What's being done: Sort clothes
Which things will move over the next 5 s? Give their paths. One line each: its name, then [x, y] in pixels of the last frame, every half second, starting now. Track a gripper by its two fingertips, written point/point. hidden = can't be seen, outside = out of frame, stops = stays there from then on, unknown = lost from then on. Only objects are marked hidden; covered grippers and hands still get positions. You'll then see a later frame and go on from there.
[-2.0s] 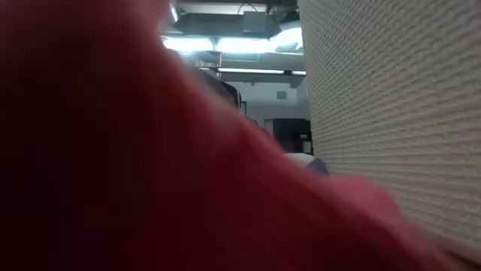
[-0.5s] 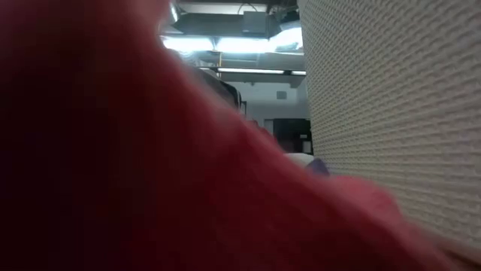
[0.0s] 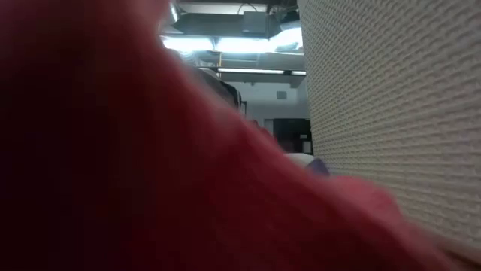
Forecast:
black gripper: outside outside outside outside outside [278, 41]/[282, 44] [250, 61]/[255, 64] [249, 101]/[258, 109] [250, 142]/[262, 149] [254, 159]/[258, 161] [257, 138]/[260, 139]

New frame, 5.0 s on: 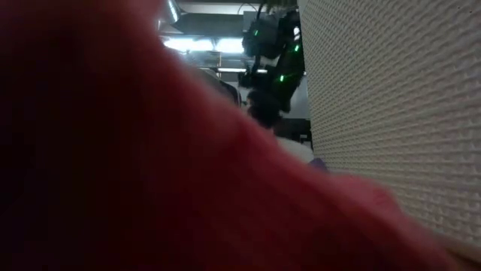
white sock: [289, 154] [284, 117] [271, 81] [289, 41] hidden hidden hidden hidden hidden hidden hidden
black gripper: [257, 138]/[260, 139] [259, 63]/[262, 66] [278, 2]/[283, 4] outside outside outside outside outside outside outside [280, 62]/[293, 64]

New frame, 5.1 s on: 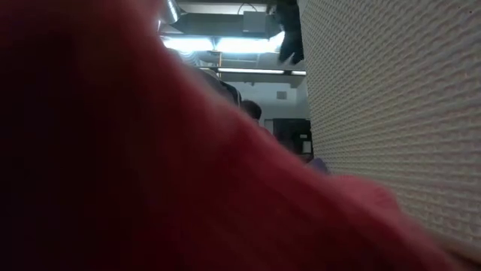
black garment: hidden hidden hidden hidden hidden [263, 143] [273, 110] [285, 86] [293, 79] hidden hidden
black gripper: [280, 62]/[293, 64] [242, 117]/[254, 122] [237, 153]/[251, 158] [238, 172]/[249, 175] [242, 175]/[246, 176] [250, 124]/[253, 126] [268, 52]/[271, 53] outside outside outside outside

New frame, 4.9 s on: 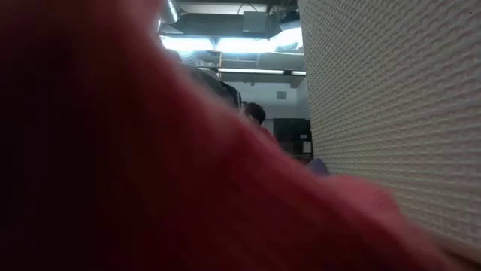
maroon sock: [256, 135] [256, 135] [256, 135] [256, 135] [256, 135] [256, 135] [256, 135] [256, 135] [256, 135] [256, 135] [245, 116]
black gripper: outside outside outside outside outside outside outside [197, 104]/[212, 111] [200, 109]/[211, 115] [204, 117]/[210, 120] [216, 82]/[222, 84]

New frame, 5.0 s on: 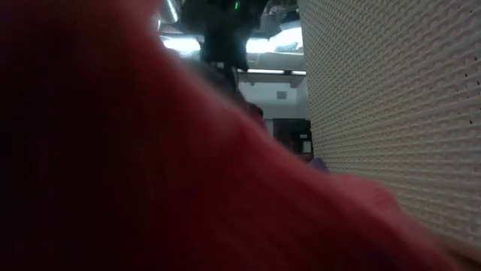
dark grey garment: [209, 89] [240, 104] [246, 108] [252, 113] stops
black garment with white stripes: [229, 92] [289, 114] [292, 118] [294, 122] stops
maroon sock: [245, 116] [243, 38] [235, 51] [226, 64] hidden hidden hidden hidden hidden hidden hidden
white cloth: hidden [203, 41] [195, 53] [187, 66] hidden hidden hidden hidden hidden hidden [193, 26]
black gripper: [216, 82]/[222, 84] [215, 2]/[220, 3] [206, 26]/[212, 28] [197, 50]/[205, 53] [176, 59]/[185, 62] [147, 57]/[158, 62] [145, 68]/[157, 74] [150, 82]/[160, 88] [129, 86]/[135, 90] [133, 50]/[138, 53] outside

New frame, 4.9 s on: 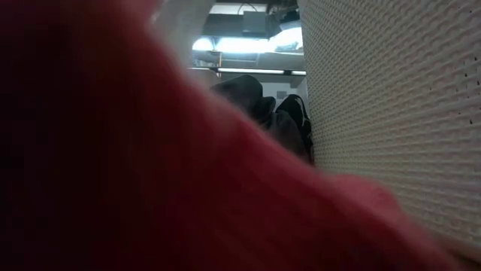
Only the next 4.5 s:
white cloth: [179, 26] [252, 26] hidden hidden hidden hidden hidden hidden hidden hidden

